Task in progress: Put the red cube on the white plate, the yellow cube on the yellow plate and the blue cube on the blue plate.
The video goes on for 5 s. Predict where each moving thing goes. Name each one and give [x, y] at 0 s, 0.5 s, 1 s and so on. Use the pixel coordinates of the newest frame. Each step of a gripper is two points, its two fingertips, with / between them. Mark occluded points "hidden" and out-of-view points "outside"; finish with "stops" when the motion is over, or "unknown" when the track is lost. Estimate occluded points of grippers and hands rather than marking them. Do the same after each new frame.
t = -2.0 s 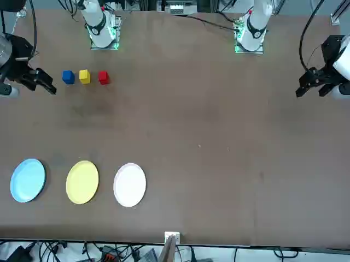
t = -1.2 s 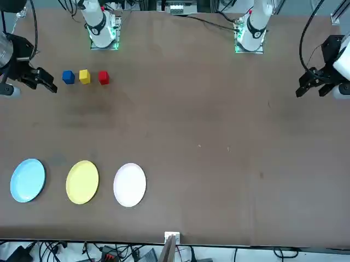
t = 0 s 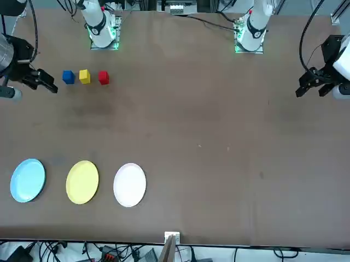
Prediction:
left gripper: [56, 93]/[58, 88] [61, 86]/[62, 82] [78, 80]/[79, 74] [94, 80]/[94, 74] [101, 73]/[101, 67] [104, 73]/[104, 67] [107, 76]/[107, 69] [108, 76]/[108, 70] [109, 77]/[109, 71] stops

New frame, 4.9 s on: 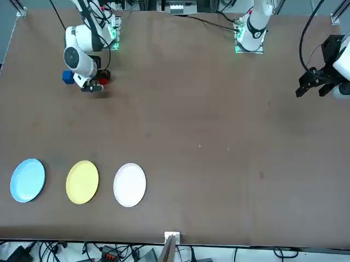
red cube: [104, 77] [103, 84] [101, 96] [105, 133] [114, 167] [121, 182] [125, 182] [127, 181] stops
left gripper: [109, 79]/[109, 72] [109, 84]/[109, 78] [107, 96]/[107, 88] [112, 132]/[112, 126] [121, 167]/[122, 160] [129, 181]/[129, 174] [133, 182]/[133, 174] [135, 180]/[135, 173] [135, 181]/[136, 173] [130, 180]/[131, 172] [112, 165]/[113, 158]

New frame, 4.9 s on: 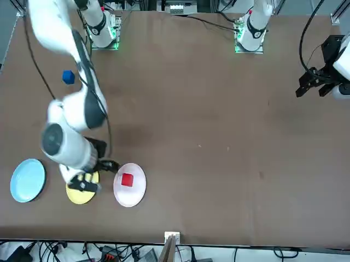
left gripper: [118, 172]/[119, 165] [95, 144]/[95, 138] [72, 116]/[71, 110] [74, 101]/[73, 94] [77, 88]/[76, 82] [81, 83]/[80, 78] [86, 80]/[85, 75] [89, 77]/[88, 71] stops

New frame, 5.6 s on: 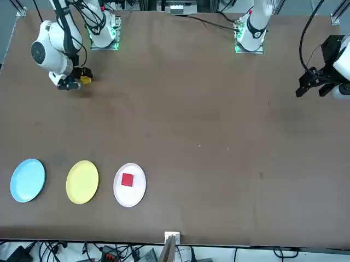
yellow cube: [85, 77] [86, 77] [84, 77] [75, 83] [65, 99] [68, 129] [71, 159] [83, 179] stops
left gripper: [92, 77]/[91, 71] [94, 79]/[92, 71] [91, 80]/[90, 73] [83, 85]/[81, 77] [73, 102]/[73, 95] [76, 133]/[76, 127] [79, 164]/[79, 159] [90, 183]/[91, 177] stops

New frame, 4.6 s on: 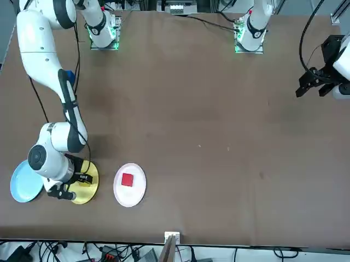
left gripper: [91, 183]/[92, 177] [91, 182]/[92, 176] [90, 183]/[91, 176] [91, 183]/[91, 176] [80, 183]/[81, 176] [68, 158]/[68, 153] [51, 122]/[50, 117] [41, 100]/[41, 96] [54, 89]/[54, 85] [69, 85]/[68, 80] [68, 81]/[67, 77]

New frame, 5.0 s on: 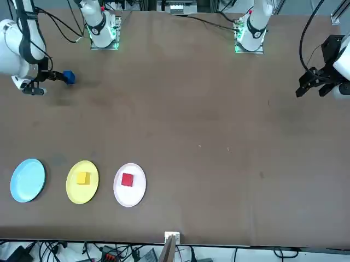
blue cube: [68, 77] [68, 77] [68, 77] [68, 77] [68, 77] [68, 77] [68, 77] [58, 91] [46, 110] [33, 128] [22, 154]
left gripper: [68, 81]/[67, 77] [72, 80]/[71, 75] [72, 79]/[71, 73] [73, 78]/[71, 72] [74, 77]/[72, 71] [74, 78]/[73, 71] [75, 78]/[74, 72] [66, 92]/[65, 86] [55, 111]/[54, 105] [43, 129]/[43, 125] [32, 155]/[32, 149]

